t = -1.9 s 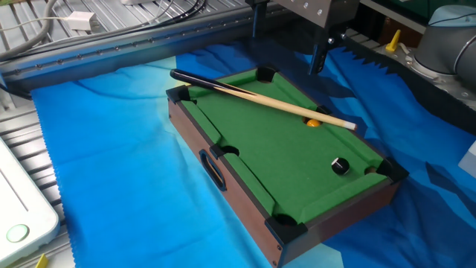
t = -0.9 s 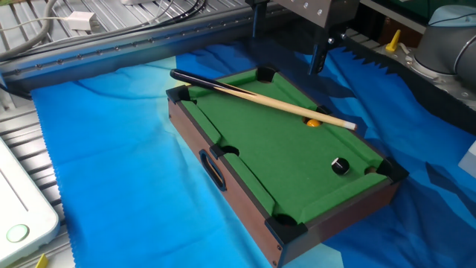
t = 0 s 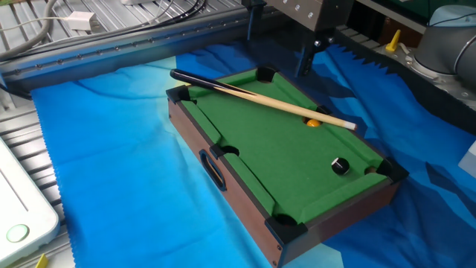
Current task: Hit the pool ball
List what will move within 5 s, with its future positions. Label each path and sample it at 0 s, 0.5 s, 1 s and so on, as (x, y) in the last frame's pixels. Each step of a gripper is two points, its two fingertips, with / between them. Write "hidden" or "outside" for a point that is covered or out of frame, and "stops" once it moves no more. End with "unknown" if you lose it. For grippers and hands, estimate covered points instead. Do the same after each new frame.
robot gripper: (301, 75)/(252, 39) (292, 70)/(259, 43) (283, 65)/(266, 46) (281, 65)/(277, 51) (277, 60)/(280, 51) (263, 53)/(271, 50) (248, 50)/(256, 49) (239, 50)/(247, 51) (236, 49)/(244, 52) (259, 51)/(267, 53) (274, 56)/(281, 57)

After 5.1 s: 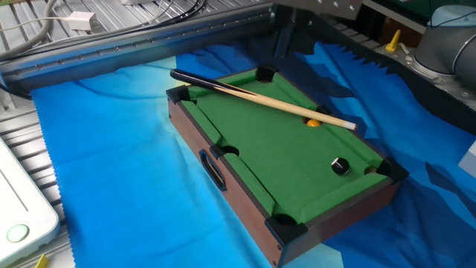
robot gripper: (276, 57)/(283, 58) (283, 61)/(291, 63) (284, 61)/(291, 63) (285, 61)/(292, 63) (288, 63)/(295, 64) (273, 57)/(280, 59) (263, 54)/(270, 56) (253, 52)/(260, 54) (241, 45)/(248, 47) (226, 35)/(234, 37) (220, 34)/(228, 36)

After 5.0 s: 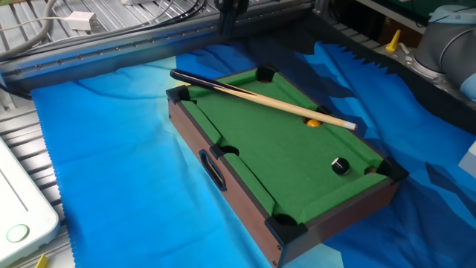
robot gripper: (220, 34)/(228, 36) (226, 31)/(234, 32) (232, 23)/(240, 24) (242, 22)/(250, 22) (248, 22)/(256, 22) (242, 22)/(250, 22) (233, 39)/(240, 38) (219, 57)/(225, 54) (204, 72)/(212, 69) (194, 83)/(209, 78) (184, 86)/(211, 74)

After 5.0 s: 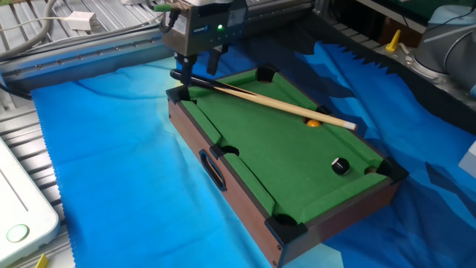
wooden pool cue with black handle: (262, 100) (262, 100) (262, 100) (262, 100) (262, 100) (261, 103) (261, 110) (256, 119) (252, 120) (248, 119) (246, 114)
black eight ball: (340, 166) (340, 166) (340, 166) (340, 166) (340, 166) (340, 166) (340, 166) (306, 189) (282, 195) (285, 193) (286, 193)
robot gripper: (184, 86)/(211, 74) (188, 88)/(212, 76) (193, 91)/(216, 81) (195, 92)/(218, 83) (199, 94)/(222, 84) (210, 102)/(230, 91) (223, 107)/(237, 97) (224, 106)/(236, 100) (222, 104)/(234, 98) (221, 99)/(232, 95) (221, 92)/(234, 88)

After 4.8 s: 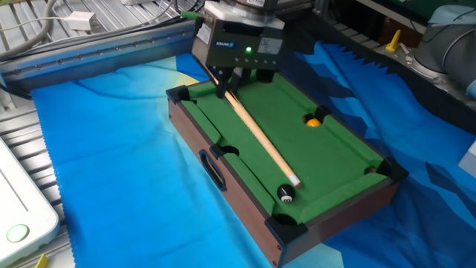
wooden pool cue with black handle: (246, 118) (246, 107) (244, 96) (236, 81) (229, 71) (224, 66) (222, 65) (223, 68) (226, 81) (236, 107) (248, 138)
robot gripper: (220, 98)/(232, 94) (223, 83)/(236, 81) (223, 72)/(236, 69) (218, 57)/(231, 56) (214, 47)/(227, 46) (213, 42)/(225, 41) (212, 43)/(224, 42) (212, 45)/(224, 45) (215, 59)/(228, 58) (220, 83)/(234, 82) (226, 109)/(242, 109)

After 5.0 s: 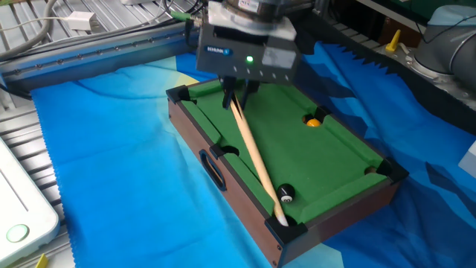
wooden pool cue with black handle: (248, 138) (244, 123) (240, 110) (246, 99) (252, 95) (250, 90) (247, 88) (247, 94) (249, 114) (250, 124) (247, 117)
robot gripper: (226, 109)/(242, 109) (225, 95)/(240, 95) (225, 85)/(239, 85) (231, 75)/(245, 74) (234, 72)/(248, 71) (232, 69)/(246, 67) (230, 67)/(244, 66) (230, 72)/(244, 72) (234, 88)/(248, 89) (234, 97)/(249, 97) (231, 93)/(246, 92)

